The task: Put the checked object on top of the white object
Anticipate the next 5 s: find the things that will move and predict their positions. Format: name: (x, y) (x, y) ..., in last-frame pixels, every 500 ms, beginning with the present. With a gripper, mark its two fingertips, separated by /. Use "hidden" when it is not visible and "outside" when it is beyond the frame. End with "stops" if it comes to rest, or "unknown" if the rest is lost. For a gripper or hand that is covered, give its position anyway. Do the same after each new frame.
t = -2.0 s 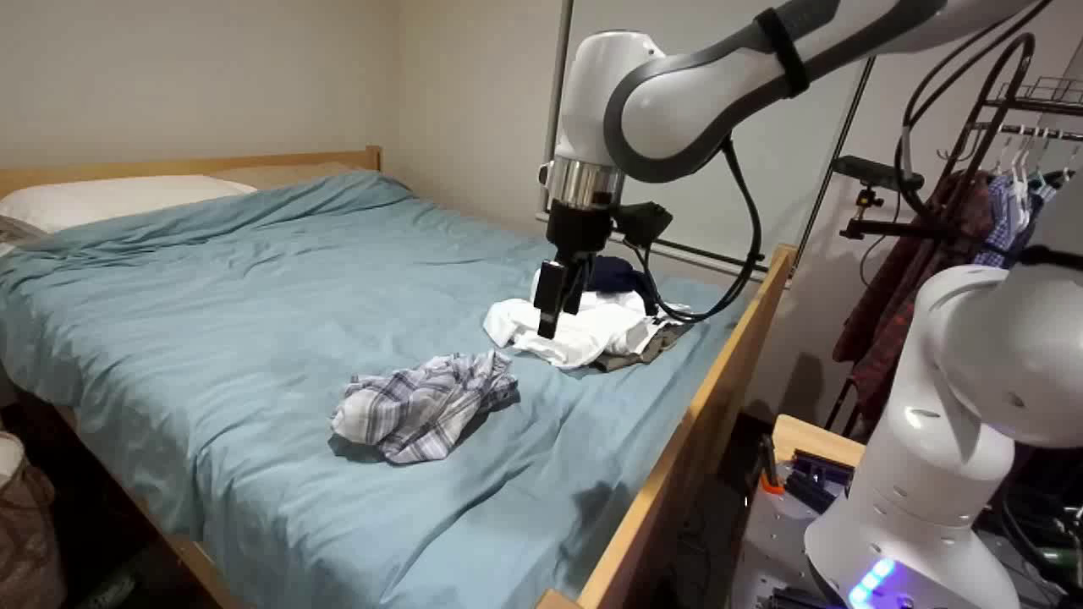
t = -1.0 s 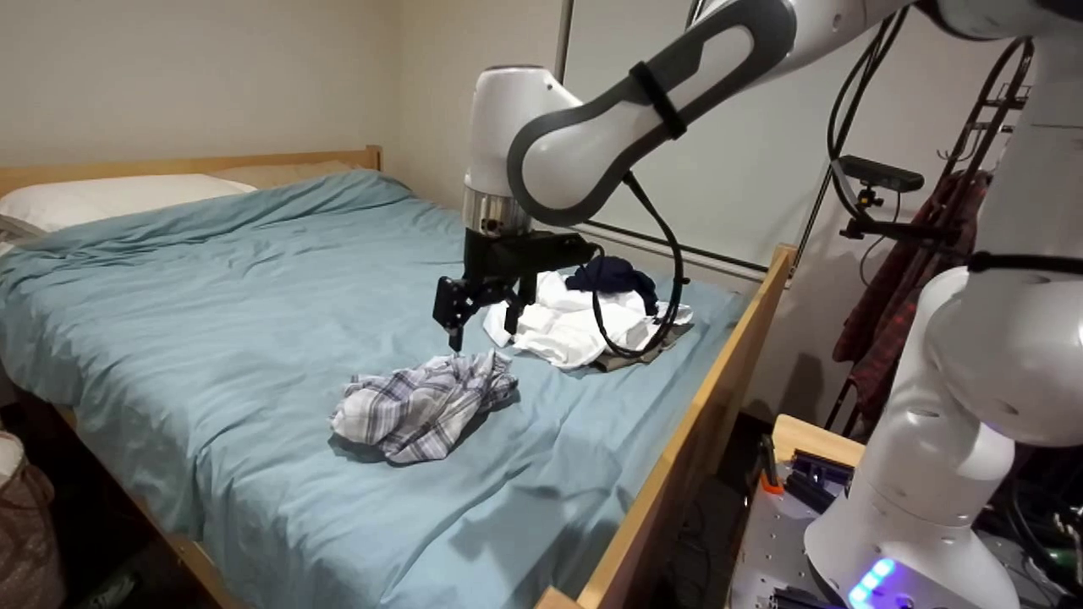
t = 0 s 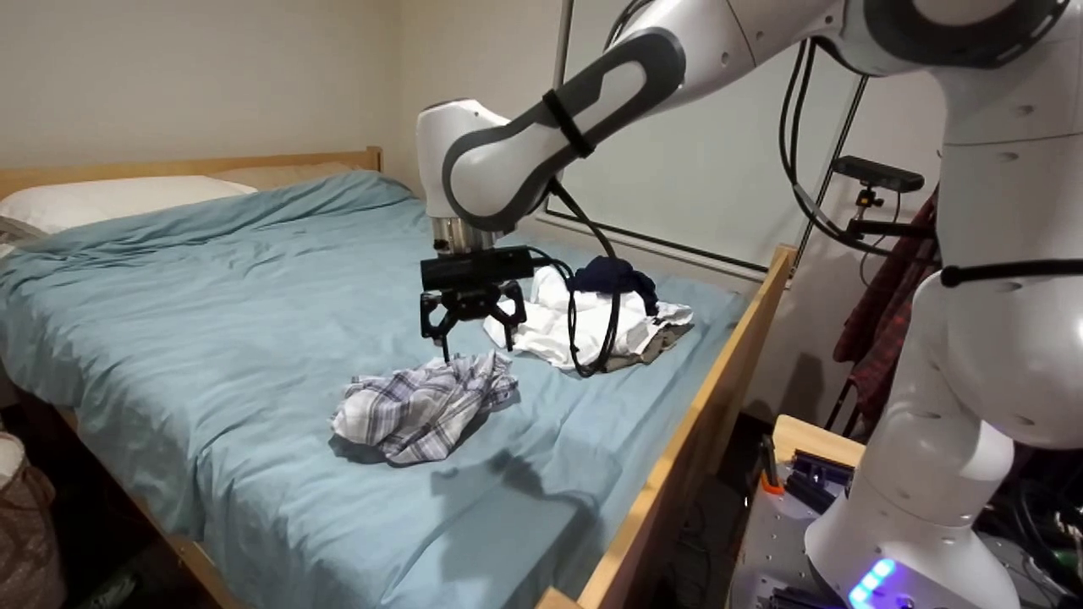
checked shirt: (425, 406) (425, 406) (425, 406) (425, 406) (425, 406) (425, 406) (424, 408) (424, 412) (429, 406) (450, 376) (470, 345)
gripper: (507, 348)/(450, 357) (489, 360)/(430, 359) (481, 404)/(435, 392) (476, 415)/(431, 401) (475, 390)/(429, 378) (470, 416)/(429, 404) (450, 438)/(413, 421) (458, 460)/(426, 451) (471, 433)/(458, 433) (511, 344)/(507, 345) (520, 244)/(516, 244)

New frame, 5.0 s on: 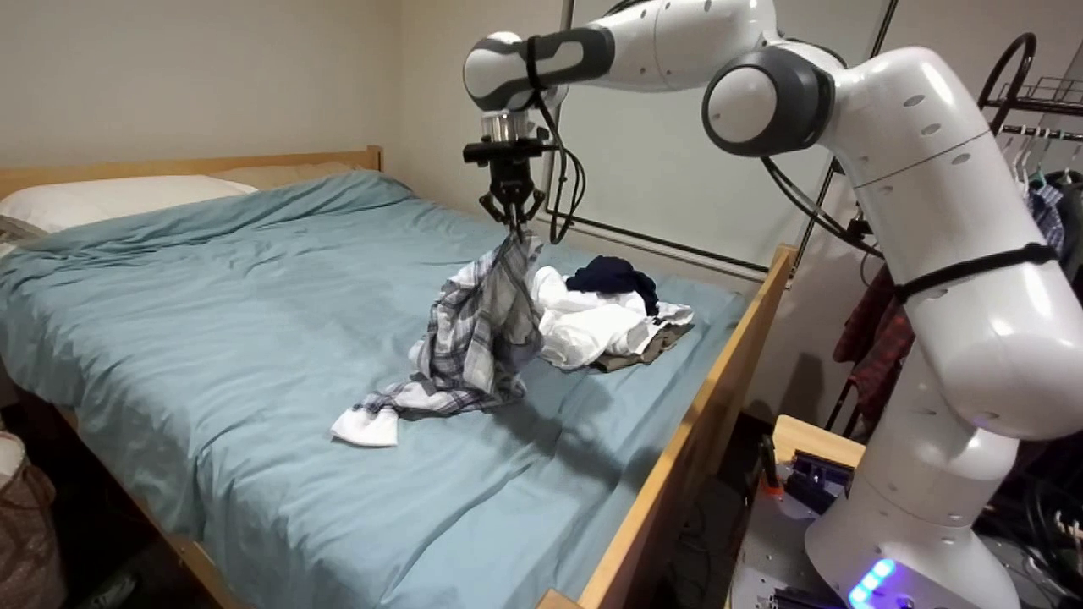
checked shirt: (470, 345) (509, 324) (521, 318) (547, 310) (557, 318) (560, 337) stops
gripper: (520, 244)/(516, 244) (561, 185)/(558, 185) (604, 177)/(601, 176) (636, 178)/(634, 178) (644, 191)/(639, 191) (637, 215)/(614, 219) (605, 233)/(568, 243) (592, 240)/(555, 254) (580, 247)/(543, 255) (591, 258)/(557, 263) (590, 263)/(560, 270)

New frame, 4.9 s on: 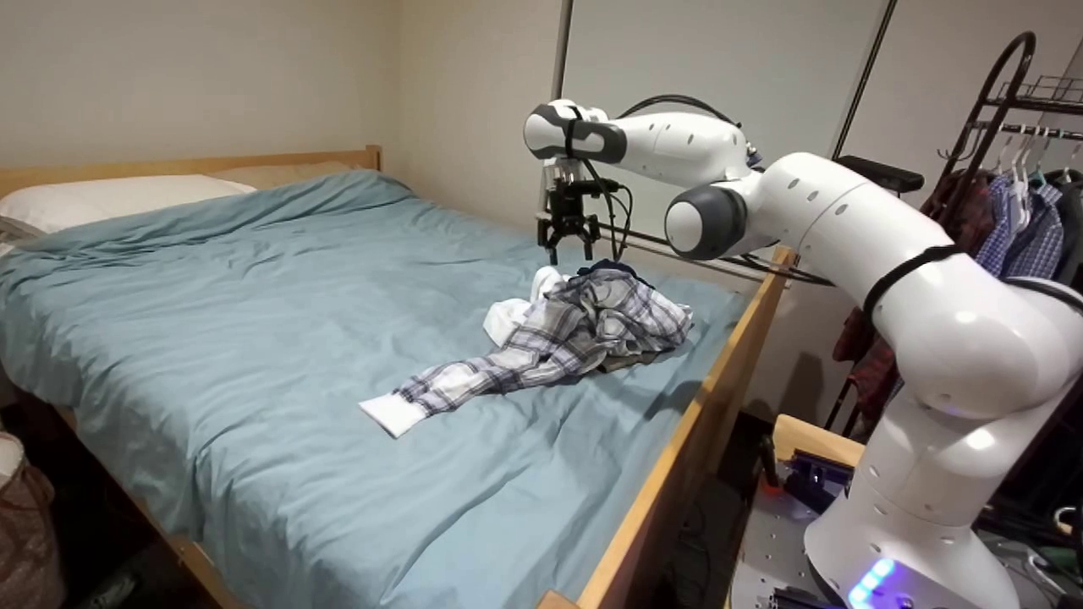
checked shirt: (560, 338) (560, 338) (560, 340) (558, 342) (557, 343) (561, 340) (569, 316) (569, 309) stops
gripper: (589, 260)/(557, 265) (595, 272)/(573, 281) (609, 277)/(601, 287) (625, 303)/(622, 311) (632, 317)/(630, 321) (627, 294)/(626, 295) (632, 225)/(630, 225) (632, 190)/(630, 189) (629, 178)/(627, 177) (617, 190)/(614, 189) (611, 199)/(608, 198)

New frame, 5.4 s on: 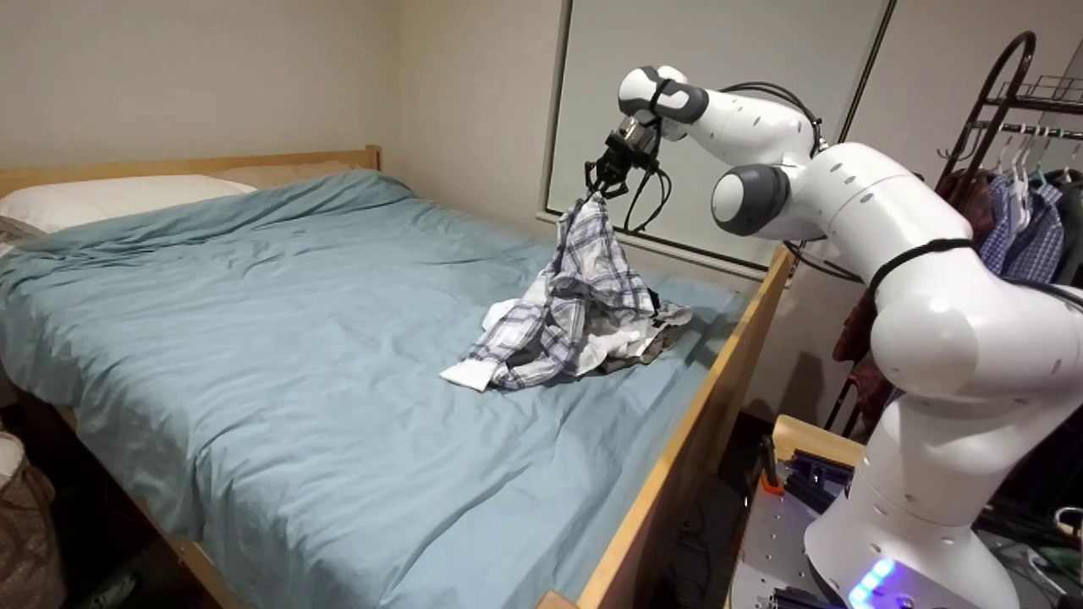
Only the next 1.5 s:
gripper: (590, 208)/(588, 206) (590, 225)/(587, 224) (614, 239)/(603, 237) (650, 232)/(634, 233)

